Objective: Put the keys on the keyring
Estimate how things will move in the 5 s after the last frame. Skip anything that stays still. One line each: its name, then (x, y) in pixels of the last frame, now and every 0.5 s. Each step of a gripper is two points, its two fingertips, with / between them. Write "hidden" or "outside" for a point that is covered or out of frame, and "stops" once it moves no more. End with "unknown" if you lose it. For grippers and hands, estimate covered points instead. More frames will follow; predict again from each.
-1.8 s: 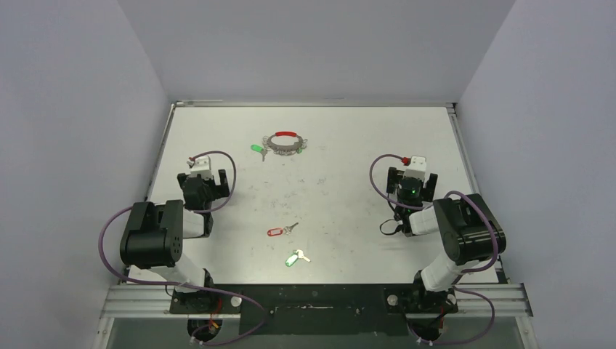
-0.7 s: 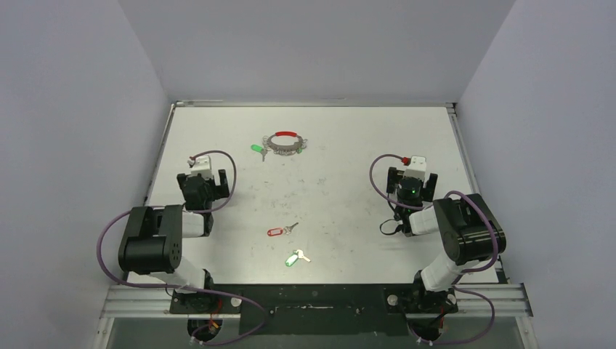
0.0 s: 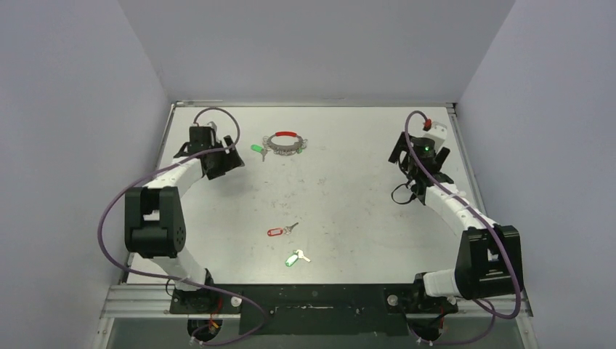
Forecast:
large metal keyring with red sleeve: (285, 144) (285, 144) (285, 144) (292, 149) (310, 186) (321, 211) stops
robot's left gripper: (224, 172)/(242, 164) (259, 138)/(274, 135) (280, 137)/(295, 137) (295, 149)/(308, 148) (324, 199)/(338, 203) (310, 192)/(328, 196) (277, 212)/(292, 206) (258, 191)/(278, 185) (235, 190)/(262, 185) (253, 213)/(276, 206) (284, 215)/(307, 215)
robot's right gripper: (399, 152)/(427, 163) (404, 162)/(431, 176) (390, 176)/(415, 190) (386, 181)/(411, 194) (379, 184)/(403, 196) (358, 186)/(383, 192) (334, 203)/(356, 199) (331, 206)/(350, 200) (332, 209)/(345, 207) (334, 214)/(342, 213) (330, 214)/(343, 212)

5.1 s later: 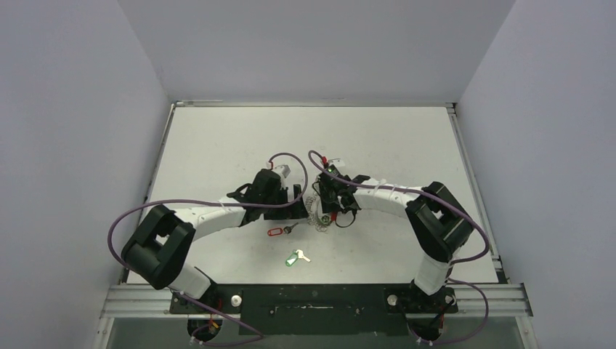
robot's left gripper: (284, 215)/(307, 215) (283, 211)/(306, 210) (285, 211)/(306, 210) (285, 210)/(306, 209) (288, 214)/(307, 214) (308, 218)/(322, 221) (320, 217)/(326, 220) (317, 219)/(322, 221) (316, 219)/(318, 220) (309, 219)/(313, 221) (302, 215)/(314, 219)
robot's right gripper: (327, 209)/(339, 206) (325, 200)/(342, 197) (326, 204)/(338, 202) (320, 193)/(330, 192) (327, 197)/(341, 195) (341, 217)/(353, 218) (347, 221)/(359, 223) (348, 221)/(360, 223) (347, 221)/(360, 223) (346, 219)/(359, 221) (346, 209)/(361, 208)

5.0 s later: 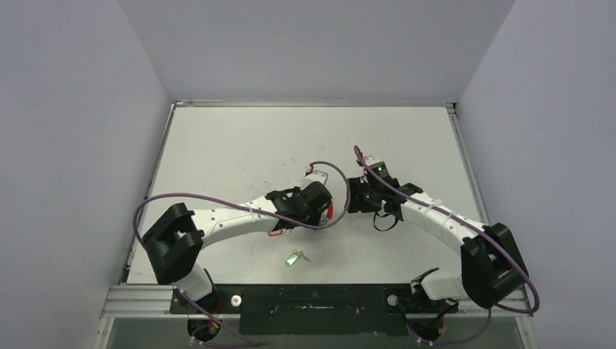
large metal keyring with red sleeve: (317, 208) (317, 208) (317, 208) (317, 208) (317, 208) (317, 208) (316, 207) (313, 205) (322, 195) (313, 209) (312, 209)
robot's left gripper: (301, 215)/(313, 219) (261, 208)/(279, 203) (240, 203)/(260, 197) (251, 215)/(272, 208) (257, 215)/(278, 208) (258, 214)/(278, 207) (258, 212)/(278, 205) (256, 210)/(277, 204) (258, 194)/(278, 191) (276, 184)/(289, 185) (291, 181)/(299, 194)
robot's right gripper: (346, 207)/(361, 206) (333, 210)/(346, 194) (321, 236)/(321, 219) (312, 234)/(311, 226) (310, 230)/(310, 223) (311, 227)/(311, 221) (311, 223)/(311, 221) (309, 214)/(310, 211) (319, 190)/(320, 188) (316, 198)/(318, 196) (316, 198)/(316, 196)

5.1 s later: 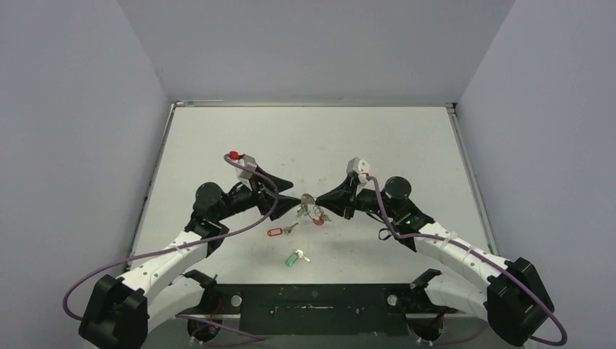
large metal keyring with red sleeve: (312, 209) (317, 215) (317, 215) (317, 216) (316, 216) (314, 215) (311, 216) (308, 223) (310, 225) stops
robot's left gripper: (293, 184)/(300, 199) (309, 205)/(311, 223) (313, 206)/(315, 216) (317, 208)/(318, 212) (317, 208)/(317, 210) (313, 205)/(314, 207) (311, 206)/(311, 208) (310, 210)/(310, 212) stops
robot's right gripper: (316, 200)/(317, 198) (320, 209)/(320, 206) (320, 210)/(320, 207) (319, 211)/(320, 208) (320, 210)/(320, 208) (321, 211)/(322, 201) (321, 209)/(322, 198) (313, 222)/(312, 214) (314, 221)/(313, 212) stops

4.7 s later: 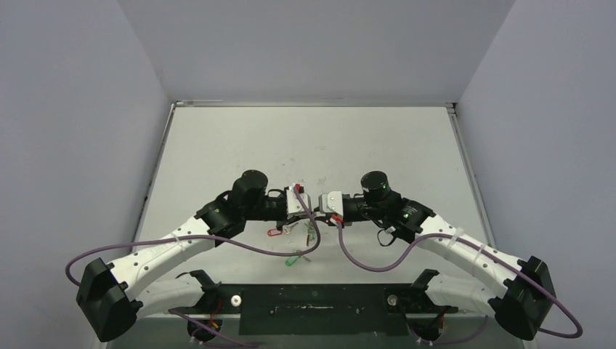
large metal keyring with red sleeve: (311, 228) (311, 229) (309, 226) (308, 223) (308, 223) (307, 225) (307, 226) (308, 225) (307, 216) (290, 191) (258, 187)
robot's left gripper: (312, 213)/(312, 215) (312, 214)/(312, 216) (303, 205)/(307, 221) (302, 210)/(304, 217) (304, 207)/(306, 212) (306, 207)/(308, 212) (308, 211)/(309, 213) (308, 212)/(308, 214) (304, 205)/(304, 207) (280, 171)/(282, 173) (248, 172)/(249, 173)
robot's right gripper: (314, 217)/(314, 209) (313, 216)/(313, 213) (311, 214)/(311, 212) (309, 210)/(309, 207) (308, 213)/(309, 210) (308, 213)/(309, 211) (309, 214)/(310, 212) (308, 220)/(310, 202) (313, 215)/(323, 179) (316, 192)/(336, 166) (320, 186)/(345, 170)

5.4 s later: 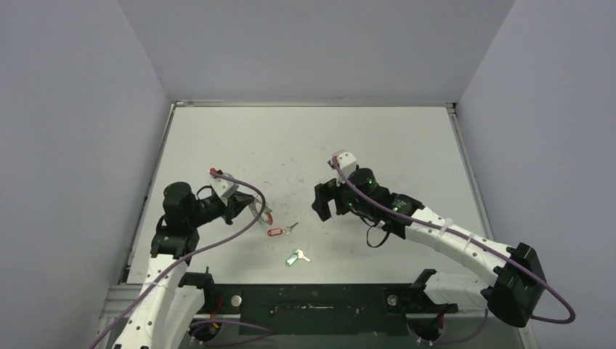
large metal keyring with red sleeve: (262, 211) (250, 212) (243, 212) (250, 212) (251, 205) (252, 206) (252, 206) (251, 207) (247, 207) (254, 208) (269, 206)
robot's left gripper: (253, 196)/(254, 198) (240, 199)/(242, 200) (235, 198)/(237, 199) (235, 198)/(237, 199) (235, 194)/(243, 199) (236, 194)/(247, 194) (235, 182)/(243, 179) (242, 183)/(250, 181) (242, 187)/(245, 186) (255, 185)/(257, 186) (300, 179)/(302, 180)
robot's right gripper: (313, 206)/(338, 191) (295, 256)/(312, 235) (285, 256)/(294, 244) (294, 249)/(304, 240) (290, 245)/(301, 237) (295, 222)/(308, 217) (295, 223)/(309, 218) (299, 227)/(313, 222) (301, 229)/(315, 224) (305, 224)/(320, 219) (333, 212)/(348, 212)

